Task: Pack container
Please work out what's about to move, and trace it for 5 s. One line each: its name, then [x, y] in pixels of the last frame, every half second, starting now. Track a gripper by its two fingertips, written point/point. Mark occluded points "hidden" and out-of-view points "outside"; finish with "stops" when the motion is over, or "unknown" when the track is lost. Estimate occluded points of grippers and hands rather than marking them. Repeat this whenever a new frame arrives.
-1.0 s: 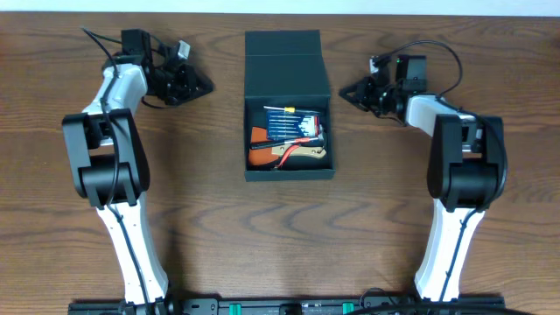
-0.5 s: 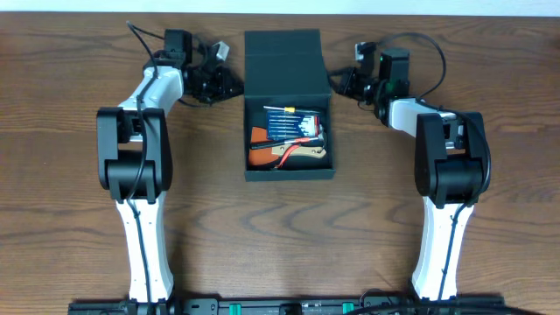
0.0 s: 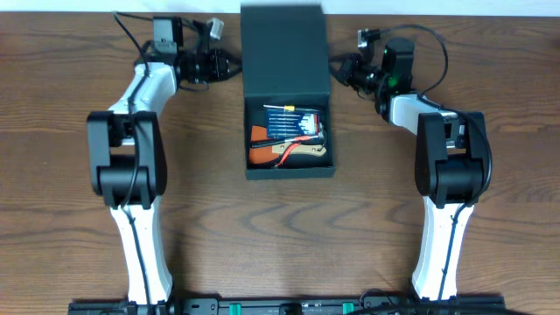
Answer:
dark green box lid: [285, 51] [290, 92] [292, 128] [291, 136] stops
robot's left gripper: [245, 61]/[245, 61] [236, 56]/[236, 56] [207, 80]/[208, 80] [217, 114]/[218, 115] [258, 149]/[259, 149] [256, 151]/[256, 151] [147, 88]/[148, 88] [44, 163]/[45, 163] [60, 174]/[128, 177] stops
robot's right gripper: [321, 60]/[321, 60] [322, 38]/[322, 38] [340, 65]/[340, 65] [341, 112]/[341, 112] [326, 141]/[326, 141] [327, 137]/[327, 137] [431, 54]/[431, 54] [491, 162]/[491, 162] [466, 205]/[506, 199] [449, 208]/[521, 196] [449, 209]/[521, 197]

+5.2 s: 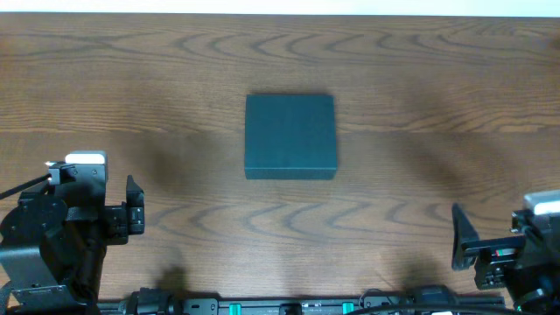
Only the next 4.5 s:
robot's left gripper: [60, 177]/[129, 180] [60, 177]/[129, 180] [60, 177]/[129, 180] [60, 177]/[129, 180] [60, 177]/[129, 180] [75, 183]/[139, 184] [133, 193]/[181, 192] [138, 194]/[185, 193] stops
robot's right gripper: [455, 204]/[529, 196] [406, 193]/[454, 195] [391, 199]/[433, 203] stops

